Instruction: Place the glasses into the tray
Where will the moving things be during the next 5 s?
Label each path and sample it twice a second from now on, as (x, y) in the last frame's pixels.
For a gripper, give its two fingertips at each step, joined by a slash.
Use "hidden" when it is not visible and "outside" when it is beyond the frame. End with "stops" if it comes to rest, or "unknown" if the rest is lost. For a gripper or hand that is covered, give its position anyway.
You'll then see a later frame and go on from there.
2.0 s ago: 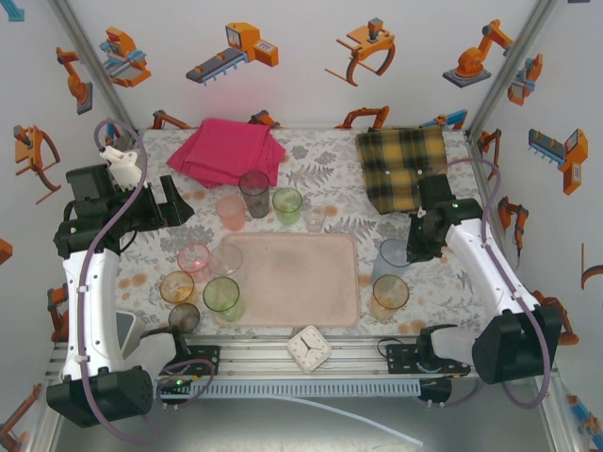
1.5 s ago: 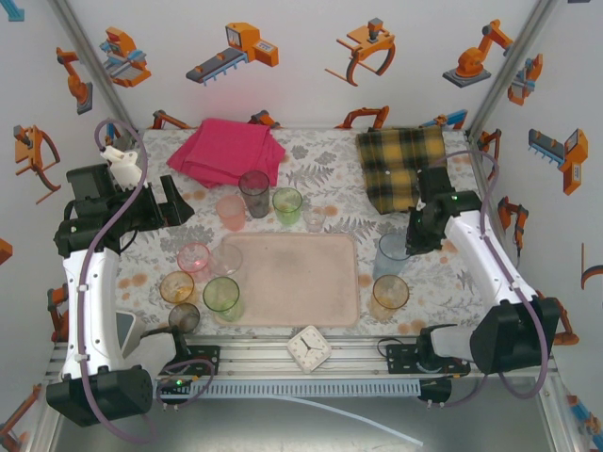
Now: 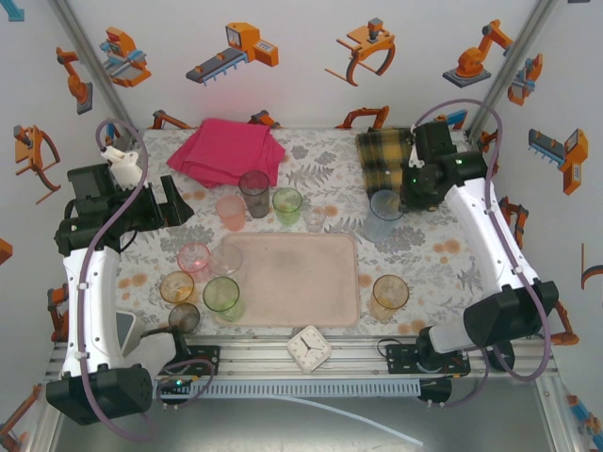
tall blue glass: (383, 216) (347, 204) (310, 204) (284, 208) (272, 209) (258, 215) (246, 222) (241, 227) (237, 230) stops
robot's right gripper: (407, 195)/(407, 195) (369, 178)/(369, 178) (322, 173)/(322, 173) (297, 182)/(297, 182) (282, 180)/(282, 180) (268, 184)/(268, 184) (253, 194)/(253, 194) (247, 200)/(247, 200) (244, 203)/(244, 203) stops

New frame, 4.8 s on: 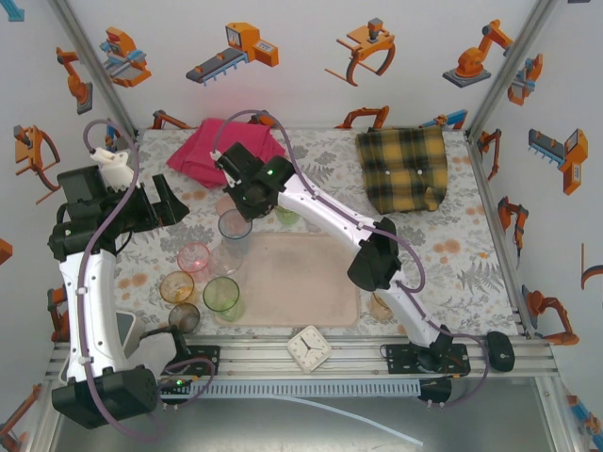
robot's right gripper: (244, 205)/(244, 205) (245, 206)/(245, 206) (245, 207)/(245, 207) (241, 209)/(247, 206) (237, 208)/(247, 202) (239, 209)/(250, 202) (237, 202)/(249, 194) (239, 188)/(252, 179) (293, 169)/(309, 162) (372, 203)/(389, 201) (393, 216)/(410, 217)

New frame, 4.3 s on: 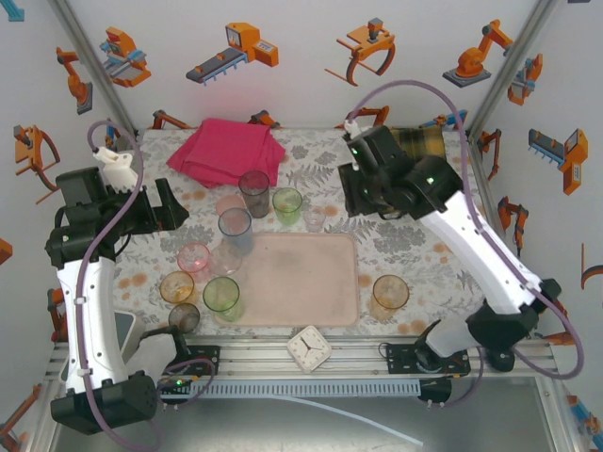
robot's left gripper: (142, 201)/(178, 198) (145, 200)/(181, 199) (146, 199)/(182, 199) (152, 194)/(186, 194) (161, 187)/(194, 191) (156, 186)/(191, 190) (157, 184)/(191, 184) (159, 183)/(193, 185) stops
robot's right gripper: (348, 189)/(365, 185) (385, 208)/(402, 208) (404, 222)/(421, 224) (410, 237)/(428, 240) (414, 248)/(432, 252) (423, 245)/(440, 250) (426, 254)/(443, 260) (421, 262)/(437, 268) (415, 269)/(430, 274) (412, 272)/(426, 277) (409, 277)/(421, 282)

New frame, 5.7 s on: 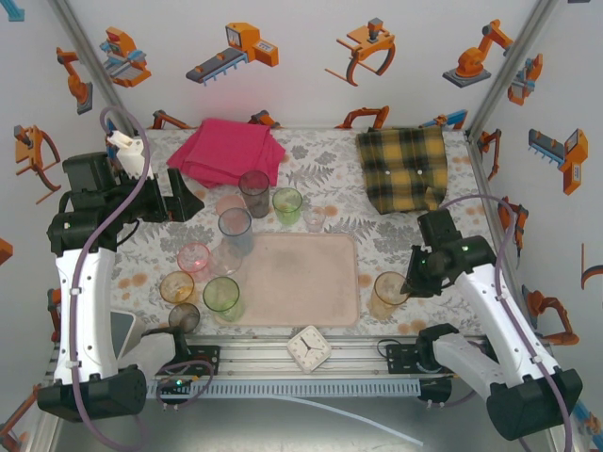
tall amber glass: (388, 294) (389, 284) (391, 275) (380, 258) (340, 247) (305, 258) (292, 269) (279, 279) (271, 287) (267, 293) (266, 298)
robot's left gripper: (161, 186)/(194, 188) (161, 186)/(194, 188) (161, 186)/(194, 188) (158, 186)/(192, 188) (152, 188)/(186, 186) (147, 191)/(180, 186) stops
robot's right gripper: (410, 278)/(417, 281) (414, 280)/(414, 280) (418, 266)/(418, 266) (408, 241)/(408, 241) (357, 225)/(357, 225) (314, 235)/(314, 235) (298, 244)/(298, 244) (285, 257)/(285, 257) (278, 261)/(278, 261) (275, 266)/(275, 266) (272, 272)/(272, 272)

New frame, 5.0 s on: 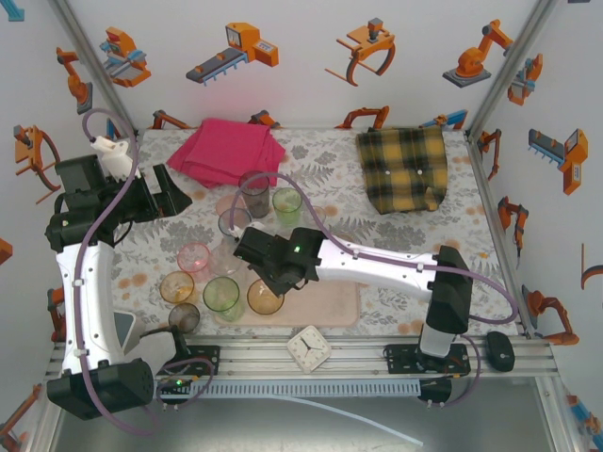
robot's right gripper: (272, 272)/(272, 272) (270, 277)/(270, 277) (267, 280)/(273, 275) (266, 280)/(273, 274) (263, 279)/(269, 275) (265, 278)/(268, 275) (268, 278)/(271, 275) (267, 278)/(272, 274) (265, 280)/(274, 273) (266, 274)/(277, 266) (267, 238)/(279, 231)

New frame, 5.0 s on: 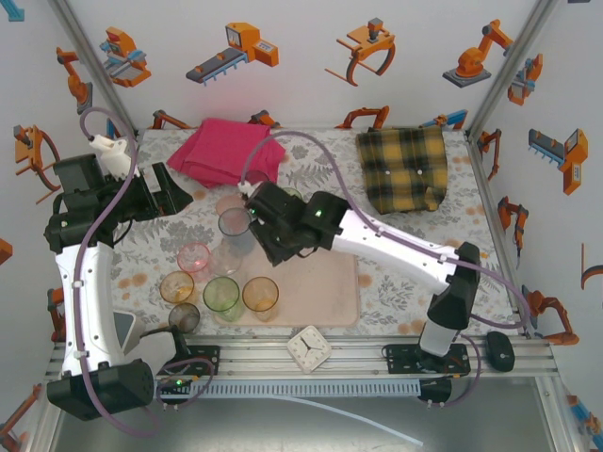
tall dark grey glass: (255, 193) (255, 193) (255, 193) (255, 193) (255, 193) (255, 193) (256, 193) (259, 193) (261, 191) (262, 183) (268, 166)
robot's right gripper: (266, 242)/(278, 234) (282, 177)/(297, 172) (272, 163)/(286, 158) (260, 165)/(272, 160) (260, 164)/(271, 159) (261, 165)/(272, 161) (261, 167)/(270, 164) (266, 166)/(273, 163) (268, 166)/(271, 165) (271, 159)/(272, 159) (281, 140)/(282, 140)

